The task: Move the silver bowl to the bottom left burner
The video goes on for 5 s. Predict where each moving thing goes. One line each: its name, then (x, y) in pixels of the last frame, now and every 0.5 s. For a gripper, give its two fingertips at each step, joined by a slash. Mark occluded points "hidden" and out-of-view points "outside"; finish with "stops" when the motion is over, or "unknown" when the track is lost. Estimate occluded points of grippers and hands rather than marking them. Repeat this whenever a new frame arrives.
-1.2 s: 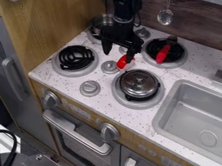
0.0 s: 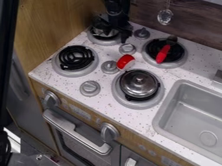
silver bowl: (105, 25) (105, 25) (105, 24) (106, 21) (108, 20) (112, 18) (111, 18) (109, 16) (107, 15) stops
black robot gripper: (106, 35)/(123, 43) (105, 29)/(120, 37) (108, 29)/(118, 35) (111, 28)/(114, 31) (113, 25)/(115, 27) (115, 22)/(118, 25) (116, 21)/(118, 24) (115, 20)/(118, 22) (115, 18)/(118, 20) stops

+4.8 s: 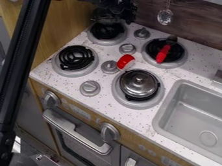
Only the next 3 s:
silver bowl: (107, 15) (108, 15) (108, 16) (106, 17) (103, 19) (100, 20) (97, 21)
black robot gripper: (115, 17)/(118, 19) (116, 16)/(119, 18) (116, 18)/(119, 19) (115, 20)/(118, 22) (113, 23)/(116, 25) (111, 26)/(114, 28) (110, 28)/(113, 29)

